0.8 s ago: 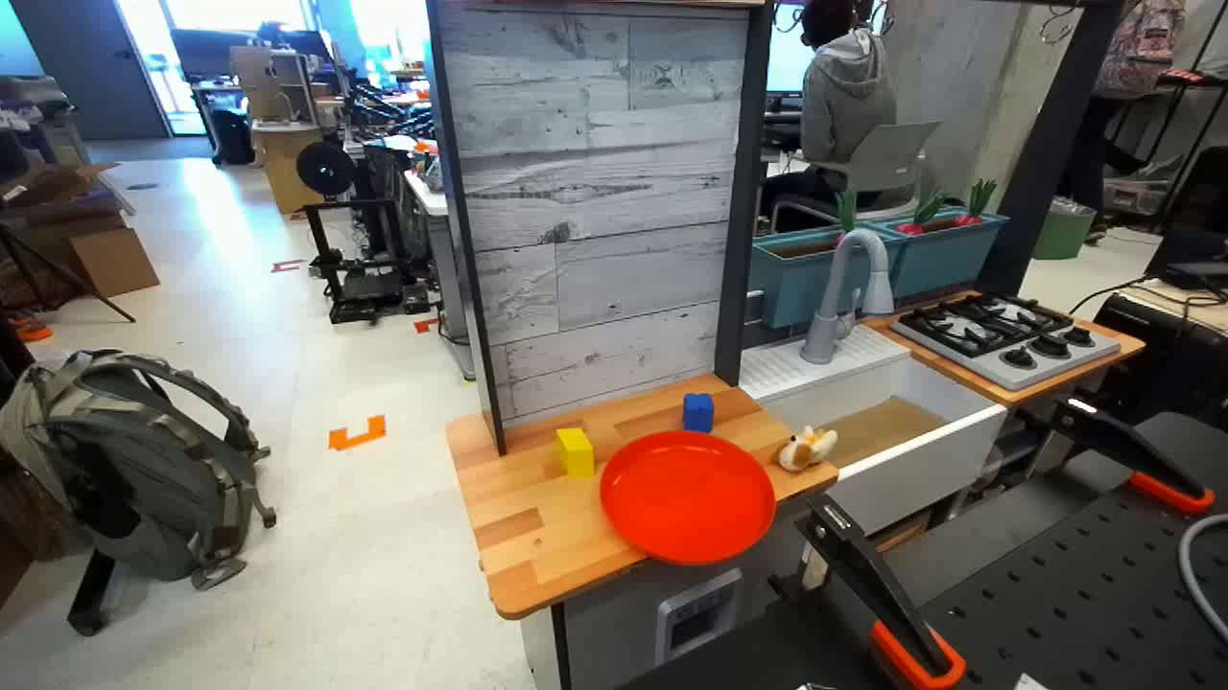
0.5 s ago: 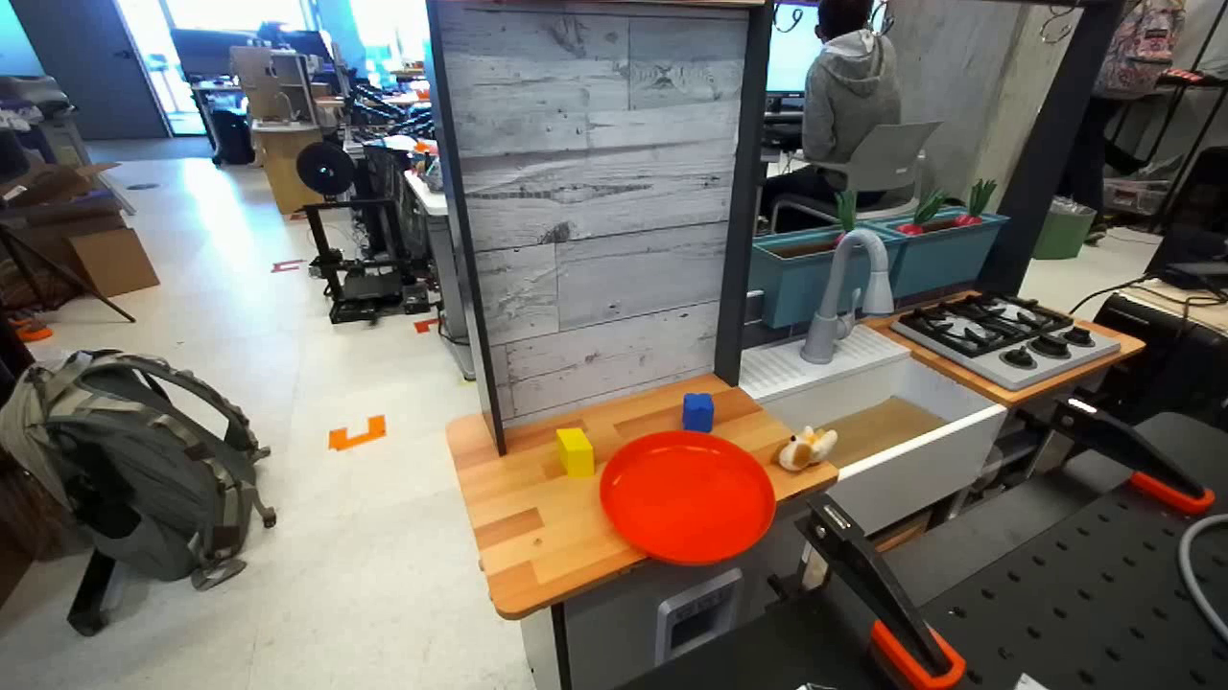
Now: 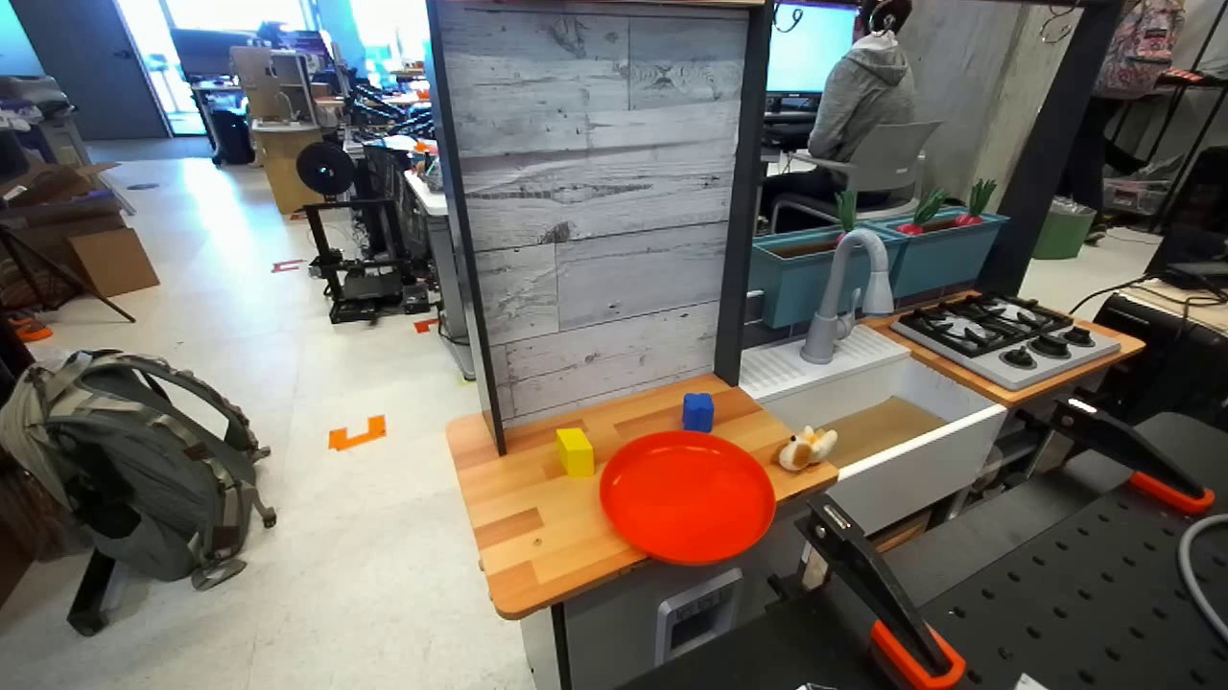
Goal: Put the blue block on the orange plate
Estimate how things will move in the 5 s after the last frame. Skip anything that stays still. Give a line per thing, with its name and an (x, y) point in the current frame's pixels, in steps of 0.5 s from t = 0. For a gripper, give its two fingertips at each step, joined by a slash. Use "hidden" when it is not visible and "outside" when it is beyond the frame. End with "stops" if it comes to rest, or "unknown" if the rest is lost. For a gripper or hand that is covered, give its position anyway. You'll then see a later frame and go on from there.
blue block: (698, 412) (698, 412) (698, 412) (698, 412) (698, 412) (698, 412) (698, 412) (698, 412) (698, 412) (698, 407) (681, 381)
gripper: outside outside outside (885, 1)/(786, 18) (855, 173)/(777, 197) (799, 306)/(727, 318) (759, 361)/(692, 368) (745, 382)/(682, 389) (740, 404)/(682, 415) (715, 403)/(688, 408) (697, 379)/(670, 385)

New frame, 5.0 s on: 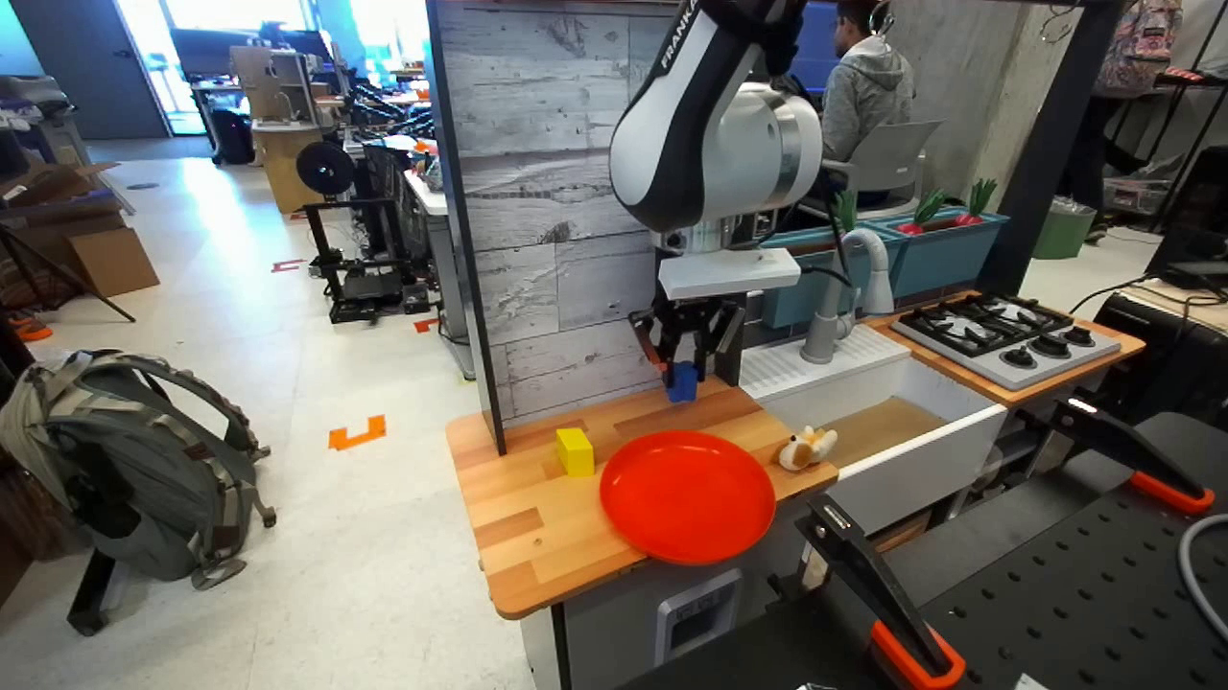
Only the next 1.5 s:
blue block: (681, 381) (681, 416) (693, 441) (706, 466)
gripper: (697, 379)/(670, 385) (697, 409)/(669, 421) (727, 454)/(701, 473) (730, 460)/(705, 479)

